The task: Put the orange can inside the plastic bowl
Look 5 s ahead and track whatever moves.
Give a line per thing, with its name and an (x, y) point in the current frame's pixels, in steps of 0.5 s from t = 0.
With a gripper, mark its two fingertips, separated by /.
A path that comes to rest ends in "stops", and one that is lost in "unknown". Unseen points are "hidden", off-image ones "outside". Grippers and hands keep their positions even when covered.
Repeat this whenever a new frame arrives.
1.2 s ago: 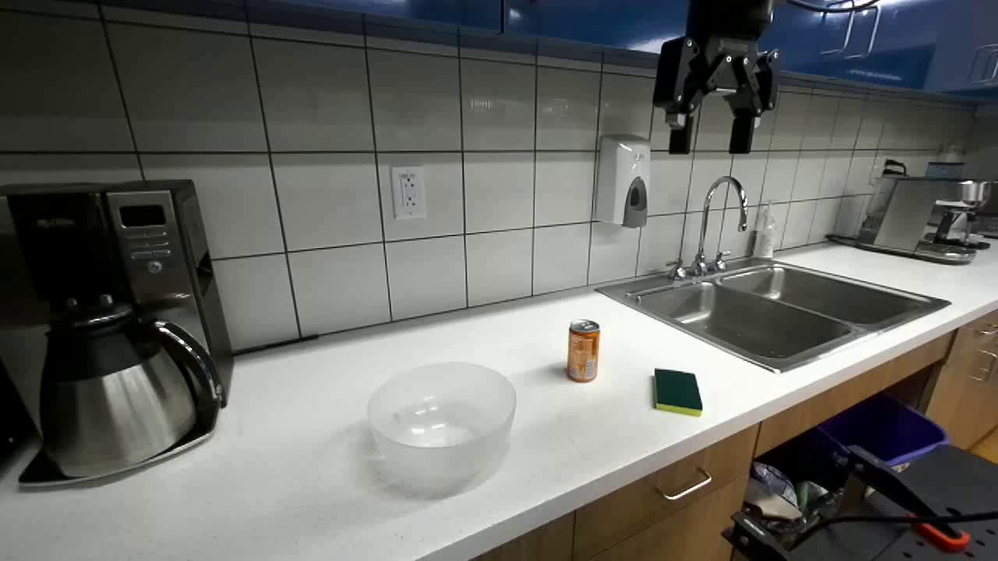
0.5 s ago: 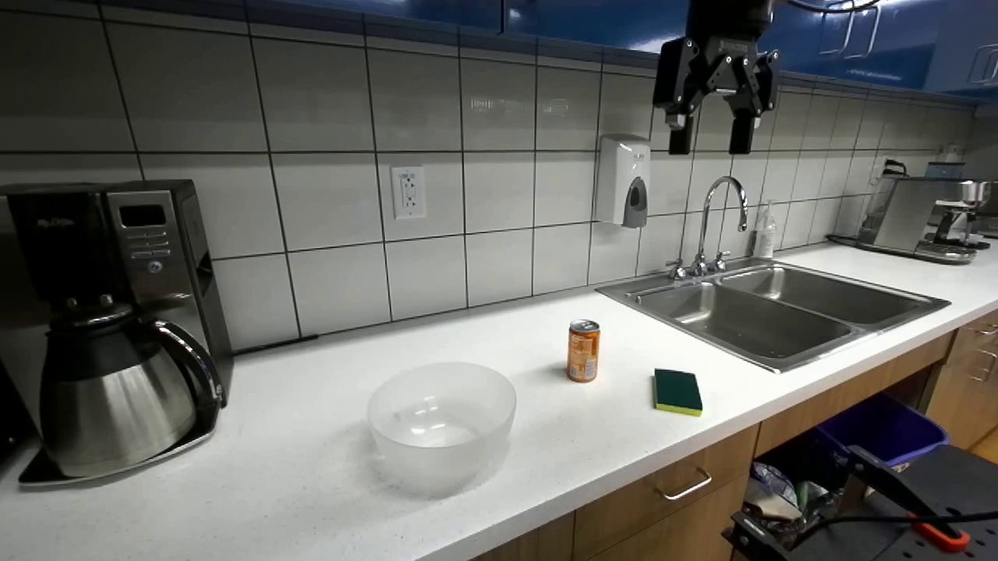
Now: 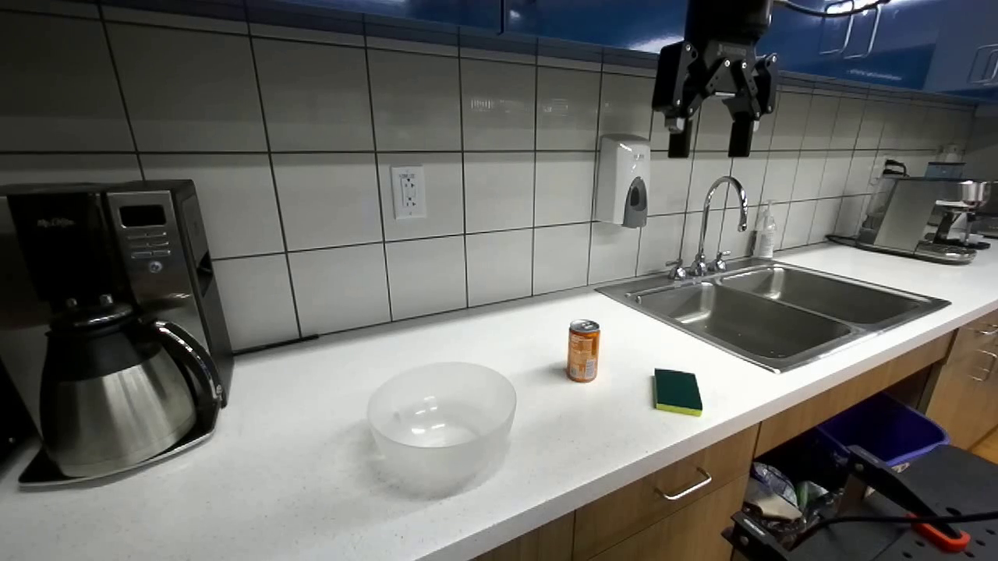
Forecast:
gripper: (734, 156)/(681, 158) (703, 198)/(652, 203) (688, 245)/(645, 255) (658, 258)/(620, 269) (638, 282)/(603, 294) (619, 298)/(584, 310) (606, 313)/(572, 325) (598, 326)/(565, 339) (600, 338)/(567, 352) (599, 343)/(567, 357) (595, 347)/(572, 357)

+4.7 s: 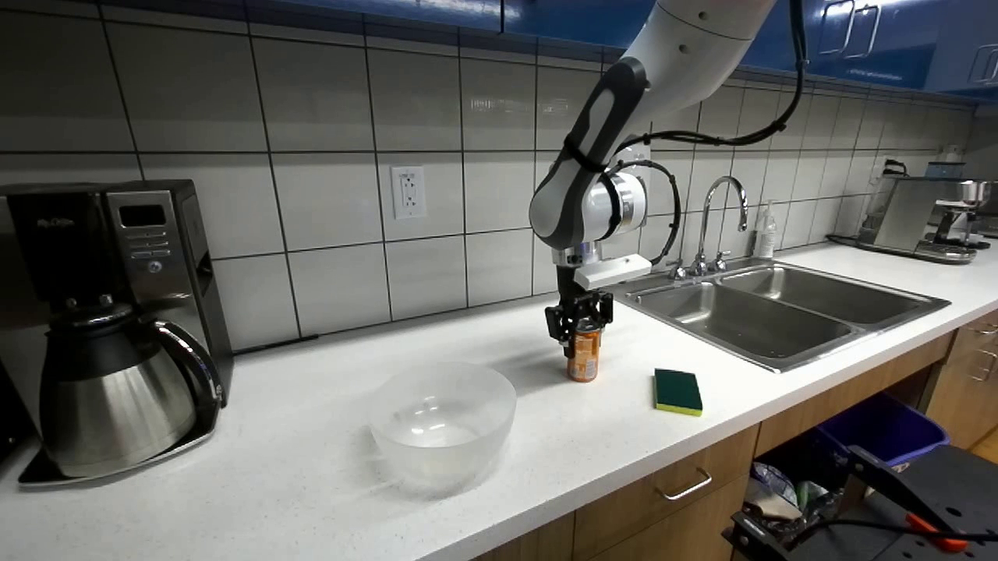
orange can: (583, 351) (583, 348) (584, 309) (577, 295) (550, 306) (512, 324) (478, 350) (459, 384) (448, 418) (440, 435) (438, 435)
gripper: (595, 347)/(571, 357) (594, 344)/(572, 354) (597, 306)/(573, 314) (589, 290)/(565, 299) (562, 303)/(537, 314) (521, 317)/(495, 330) (490, 339)/(460, 357) (473, 373)/(443, 394) (458, 423)/(428, 448) (450, 424)/(420, 449) (456, 406)/(414, 441)

